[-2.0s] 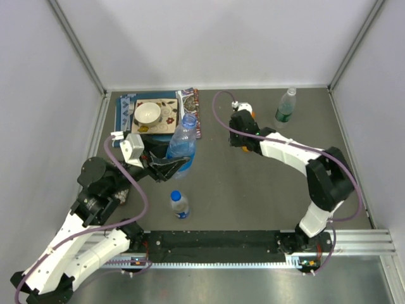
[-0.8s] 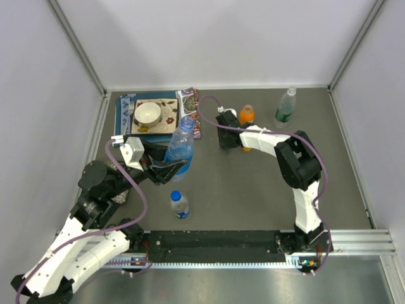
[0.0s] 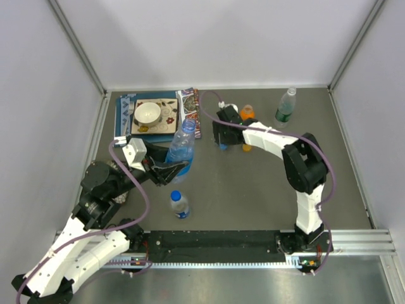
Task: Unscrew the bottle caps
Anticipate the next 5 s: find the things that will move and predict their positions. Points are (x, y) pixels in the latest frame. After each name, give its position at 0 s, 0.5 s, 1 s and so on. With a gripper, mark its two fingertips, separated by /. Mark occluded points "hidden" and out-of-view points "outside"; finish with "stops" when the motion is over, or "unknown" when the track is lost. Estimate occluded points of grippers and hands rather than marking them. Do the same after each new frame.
blue-tinted water bottle: (181, 151) (189, 148) (195, 148) (199, 150) (204, 148) (212, 121) (219, 97) (221, 103) (222, 106) stops
robot's left gripper: (183, 150)/(189, 160) (190, 147)/(196, 156) (203, 148)/(208, 156) (204, 148)/(208, 157) (202, 148)/(208, 158) (178, 129)/(196, 146) (157, 136)/(178, 151) (161, 140)/(181, 153) (167, 142)/(187, 154) (170, 142)/(189, 154) (171, 142)/(190, 154)
robot's right gripper: (217, 143)/(232, 142) (238, 83)/(258, 83) (216, 124)/(228, 113) (206, 123)/(216, 115) (207, 123)/(210, 120) (223, 92)/(229, 90) (219, 82)/(226, 81) (225, 85)/(231, 85) (224, 88)/(229, 88) (222, 88)/(230, 88) (221, 92)/(231, 92)

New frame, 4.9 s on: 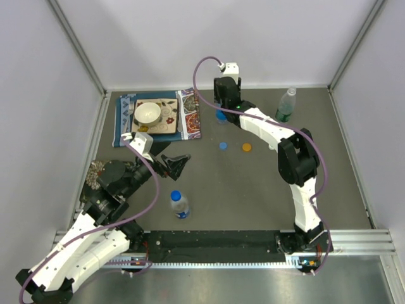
robot's left gripper: (171, 142)/(190, 154) (172, 142)/(191, 155) (173, 144)/(191, 157) (172, 145)/(191, 158) (173, 145)/(191, 158) (173, 146)/(191, 158) (173, 146)/(191, 159) (174, 146)/(192, 159) (174, 147)/(192, 160) (174, 147)/(191, 160) (137, 132)/(162, 131)
robot's right gripper: (221, 92)/(232, 92) (218, 96)/(233, 95) (218, 96)/(232, 95) (215, 98)/(231, 96) (216, 99)/(230, 97) (215, 99)/(231, 97) (214, 100)/(232, 98) (216, 99)/(230, 97) (214, 99)/(232, 97) (211, 77)/(234, 75) (203, 142)/(222, 129)

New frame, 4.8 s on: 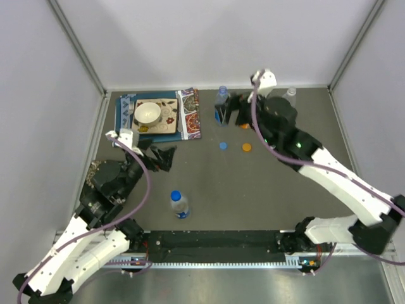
clear Pepsi bottle: (180, 205) (180, 205) (180, 205) (183, 202) (186, 199) (199, 181) (224, 141) (215, 146) (207, 151) stops
robot's left gripper: (153, 139)/(176, 145) (131, 141)/(154, 135) (131, 147)/(154, 140) (133, 150)/(155, 144) (134, 151)/(156, 146) (137, 148)/(159, 144) (179, 134)/(193, 141) (200, 143)/(205, 158) (206, 145)/(211, 160) (212, 149)/(214, 159) (214, 151)/(217, 160)
robot's right gripper: (216, 104)/(239, 98) (188, 180)/(202, 161) (169, 197)/(182, 176) (168, 197)/(178, 182) (171, 195)/(176, 187) (187, 175)/(192, 169) (240, 116)/(246, 116) (226, 119)/(230, 119) (222, 122)/(225, 121) (219, 122)/(222, 122) (218, 120)/(231, 116)

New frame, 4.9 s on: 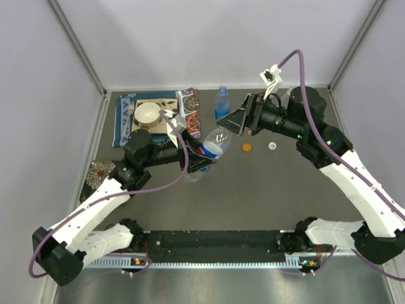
clear Pepsi bottle: (208, 152) (205, 145) (202, 140) (202, 141) (204, 150) (206, 158) (209, 177) (211, 185) (212, 171) (205, 143) (199, 137)
dark blue Pepsi cap: hidden hidden (220, 114) (219, 115) (220, 122) (221, 128) (229, 151) (234, 162) (233, 146) (219, 112) (211, 106)
robot's left gripper: (214, 151)/(216, 160) (205, 140)/(213, 149) (200, 139)/(209, 147) (200, 139)/(209, 146) (200, 140)/(209, 148) (209, 154)/(215, 164) (220, 179)/(217, 191) (218, 192)/(212, 202) (220, 170)/(219, 180) (208, 140)/(214, 146) (196, 133)/(204, 138)
robot's right gripper: (217, 122)/(229, 118) (230, 108)/(243, 107) (215, 107)/(227, 107) (215, 108)/(224, 108) (215, 110)/(220, 110) (217, 125)/(220, 121) (229, 158)/(227, 149) (236, 175)/(232, 165) (230, 158)/(231, 128) (225, 108)/(239, 96) (204, 104)/(222, 101)

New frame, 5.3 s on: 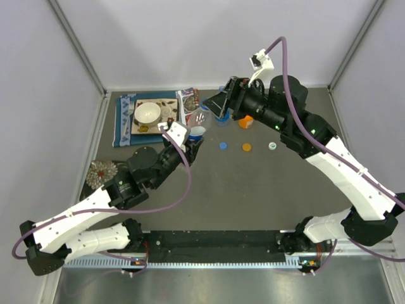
clear Pepsi bottle: (196, 135) (197, 136) (206, 152) (214, 184) (213, 193) (210, 175) (205, 155) (202, 137) (200, 137) (203, 149) (209, 169)
dark blue Pepsi cap: (206, 105) (208, 106) (216, 122) (232, 162) (236, 173) (228, 153) (219, 130) (212, 111) (211, 111) (213, 123) (217, 142)
robot's left gripper: (195, 133)/(202, 138) (196, 135)/(203, 140) (210, 149)/(216, 158) (225, 186)/(221, 198) (223, 194)/(216, 205) (222, 168)/(222, 180) (211, 141)/(218, 150) (198, 135)/(208, 142) (196, 136)/(205, 142) (197, 138)/(206, 145) (217, 165)/(220, 176)
robot's right gripper: (204, 101)/(219, 99) (204, 104)/(208, 103) (212, 124)/(214, 119) (232, 172)/(228, 163) (236, 179)/(231, 171) (227, 167)/(223, 138) (221, 112)/(236, 99) (202, 108)/(218, 105) (206, 106)/(214, 105) (205, 110)/(210, 108) (211, 143)/(211, 137)

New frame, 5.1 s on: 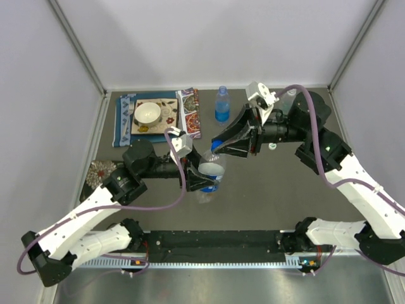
clear Pepsi bottle: (211, 173) (206, 183) (206, 186) (208, 158) (203, 144) (198, 138) (199, 140) (202, 151) (208, 174) (208, 183) (211, 177)
dark blue Pepsi cap: (218, 146) (227, 159) (232, 164) (229, 131) (219, 117) (211, 111) (212, 112) (217, 125) (230, 153) (237, 169) (251, 174)
robot's left gripper: (218, 170)/(219, 180) (216, 186)/(211, 195) (217, 186)/(211, 195) (216, 156)/(218, 165) (201, 137)/(209, 143) (195, 134)/(203, 139) (195, 135)/(204, 141) (207, 145)/(213, 153) (219, 173)/(215, 183) (219, 184)/(212, 193) (221, 175)/(218, 183)
robot's right gripper: (213, 148)/(212, 142) (228, 168)/(224, 160) (231, 169)/(226, 159) (227, 124)/(235, 101) (216, 101)/(233, 98) (205, 106)/(219, 105) (206, 106)/(211, 106) (212, 119)/(215, 115) (226, 159)/(223, 151) (233, 175)/(228, 167) (245, 171)/(241, 162)

